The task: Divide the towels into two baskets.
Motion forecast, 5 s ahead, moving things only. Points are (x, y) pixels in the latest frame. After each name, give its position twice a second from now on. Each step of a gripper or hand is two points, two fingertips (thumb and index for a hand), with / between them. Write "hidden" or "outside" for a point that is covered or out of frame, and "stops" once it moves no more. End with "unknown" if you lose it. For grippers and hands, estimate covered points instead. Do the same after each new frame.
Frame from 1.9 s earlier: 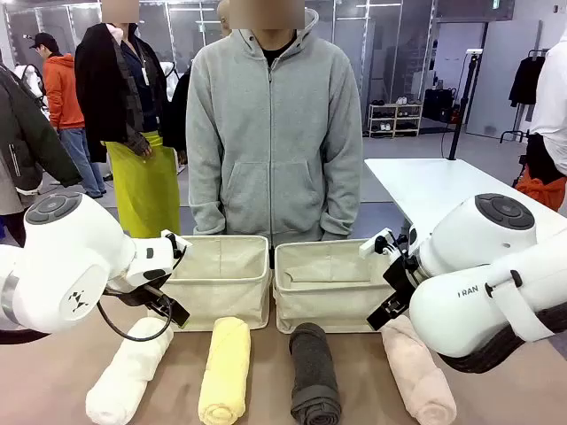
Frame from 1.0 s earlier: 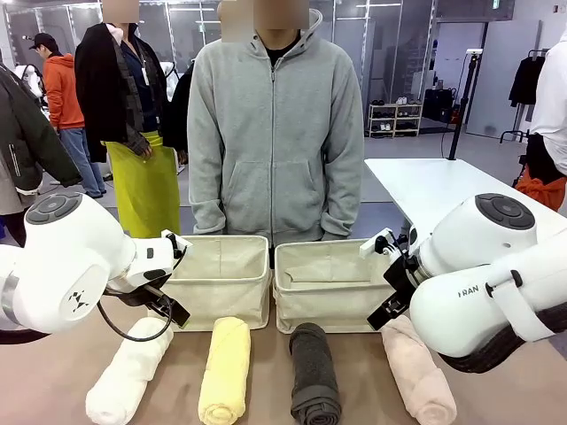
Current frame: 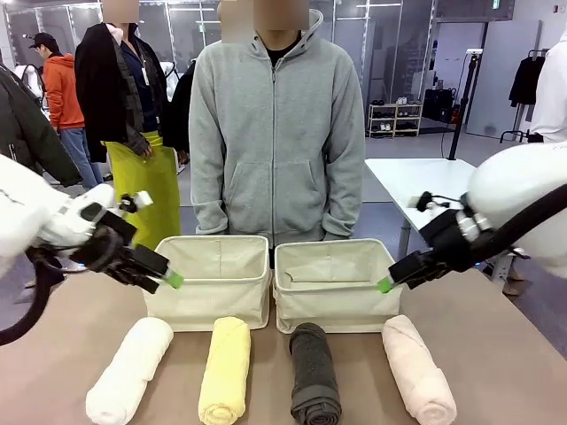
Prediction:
hand on the left: outside outside outside outside (225, 234)/(217, 240) (217, 215)/(210, 228) (215, 222)/(201, 243) (214, 222)/(201, 243) (208, 222)/(198, 243) stops
robot's left gripper: (179, 283)/(158, 288) (107, 255)/(103, 280) outside outside outside outside outside outside (23, 274)/outside (80, 305)/(51, 311) (107, 323)/(73, 325)
robot's right gripper: (408, 285)/(382, 287) (454, 287)/(448, 261) outside outside outside stops

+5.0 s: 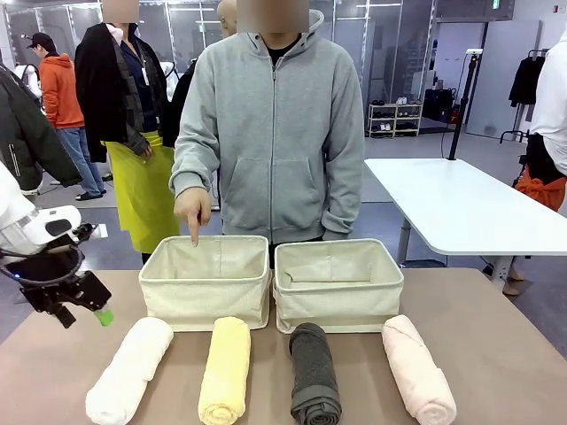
white rolled towel: (129, 371) (129, 371) (129, 371) (129, 369) (129, 361) (123, 335) (119, 324) (139, 300) (172, 257) (195, 240) (208, 250)
robot's left gripper: (107, 323)/(73, 325) (134, 340)/(95, 346) (153, 349)/(113, 355) (154, 370)/(122, 374) (148, 368)/(133, 370) (146, 330)/(130, 331) (141, 318)/(125, 319) (139, 307)/(126, 302) (182, 266)/(179, 254) (203, 247)/(205, 235) (215, 262)/(218, 252)

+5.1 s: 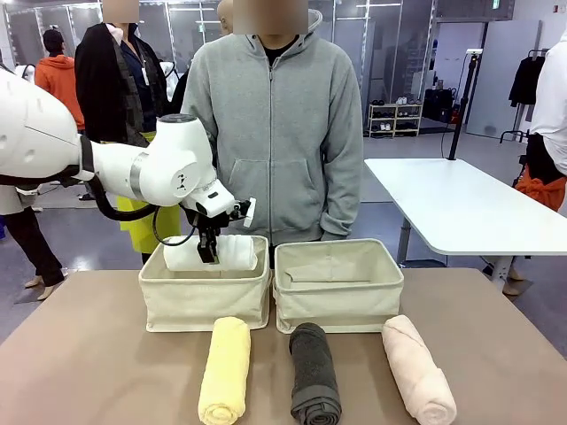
white rolled towel: (210, 253) (211, 258) (214, 271) (217, 276) stops
robot's left gripper: (216, 263)/(218, 254) (216, 268)/(219, 255) (219, 271)/(222, 253) (221, 268)/(223, 247) (221, 269)/(223, 248) (216, 247)/(214, 229) (186, 231)/(184, 228) (118, 264)/(118, 273) (35, 266)/(38, 288) outside outside

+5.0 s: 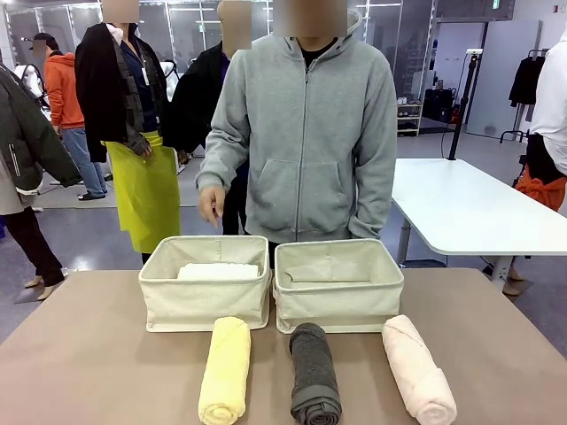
hand on the left: (220, 215)/(216, 228) (223, 220)/(214, 238) (224, 221)/(214, 239) (219, 219)/(211, 239) (213, 220)/(206, 242) (212, 223)/(205, 245) (213, 225)/(206, 248) (211, 227)/(204, 250) stops
robot's left gripper: outside outside outside (3, 275)/(5, 299) (100, 276)/(84, 299) (169, 306)/(139, 326) (202, 341)/(167, 355) (229, 353)/(192, 367) (247, 347)/(211, 361) (249, 363)/(219, 372) (244, 365)/(233, 368)

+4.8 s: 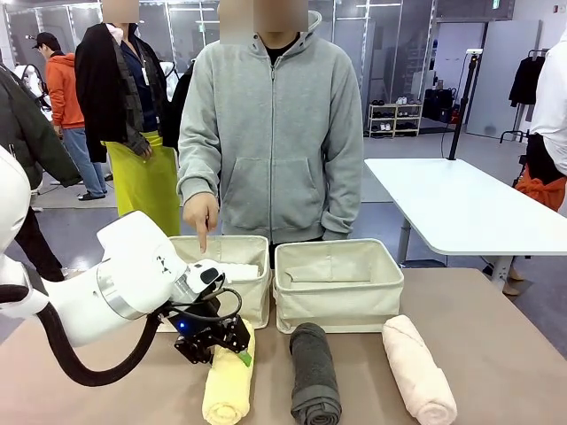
yellow rolled towel: (229, 372) (225, 353) (215, 331) (201, 307) (190, 298) (172, 263) (181, 254) (197, 255) (209, 262) (212, 277) hidden
robot's left gripper: (247, 364)/(228, 370) (246, 359)/(231, 363) (224, 307)/(210, 310) (215, 292)/(201, 295) (213, 297)/(200, 295) (179, 274)/(176, 263) (188, 249)/(191, 237) (202, 252)/(206, 242) (210, 269)/(214, 261) (213, 280)/(220, 266) (209, 273)/(219, 253)

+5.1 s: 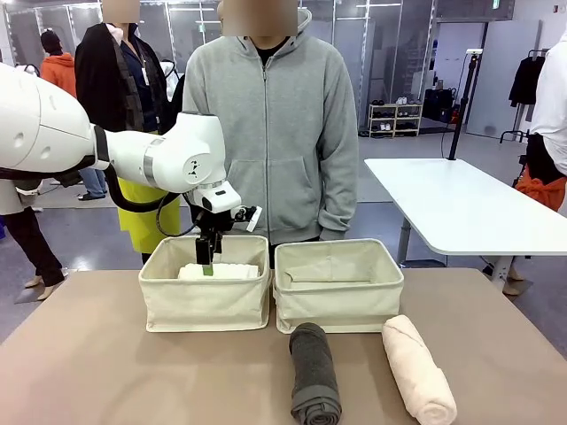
hand on the right: outside outside outside outside outside outside outside outside (324, 210)/(327, 227) (329, 220)/(335, 240) (332, 231)/(342, 253)
robot's left gripper: (210, 273)/(219, 253) (211, 277)/(221, 257) (212, 277)/(221, 257) (197, 250)/(203, 235) (143, 216)/(148, 219) (13, 244)/(32, 262) outside outside stops

